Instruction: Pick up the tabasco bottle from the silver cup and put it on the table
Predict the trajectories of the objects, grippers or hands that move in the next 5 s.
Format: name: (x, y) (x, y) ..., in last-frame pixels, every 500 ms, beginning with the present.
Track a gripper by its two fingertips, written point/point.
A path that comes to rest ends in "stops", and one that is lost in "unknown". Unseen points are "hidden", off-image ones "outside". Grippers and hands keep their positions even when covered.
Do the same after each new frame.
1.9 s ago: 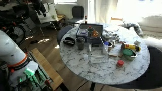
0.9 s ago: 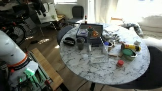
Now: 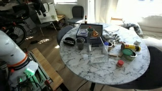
gripper: (45, 17)/(41, 15) (49, 15)/(44, 14) (67, 12)/(61, 10) (79, 15)/(73, 13) (87, 23)/(81, 20) (88, 23)/(83, 20) (89, 24)/(84, 21) (91, 25)/(86, 22) (92, 27)/(87, 24) (91, 28)/(88, 26) (91, 28)/(89, 27)

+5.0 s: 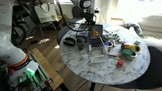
green tabasco bottle: (90, 32) (90, 30) (88, 25) (85, 17) (78, 16) (77, 21) (77, 25) (77, 27) stops
orange snack packet: (95, 34) (95, 34) (94, 34) (94, 34) (94, 34) (94, 34) (94, 35) (92, 35) stops
gripper: (91, 28)/(89, 27) (90, 26)/(89, 25) (89, 18)/(87, 18) (85, 9)/(84, 9) (77, 9)/(76, 8) (75, 15)/(73, 14) (78, 19)/(76, 19) (78, 21)/(76, 21) (76, 22)/(75, 22) (80, 20)/(75, 21) (83, 17)/(76, 17)

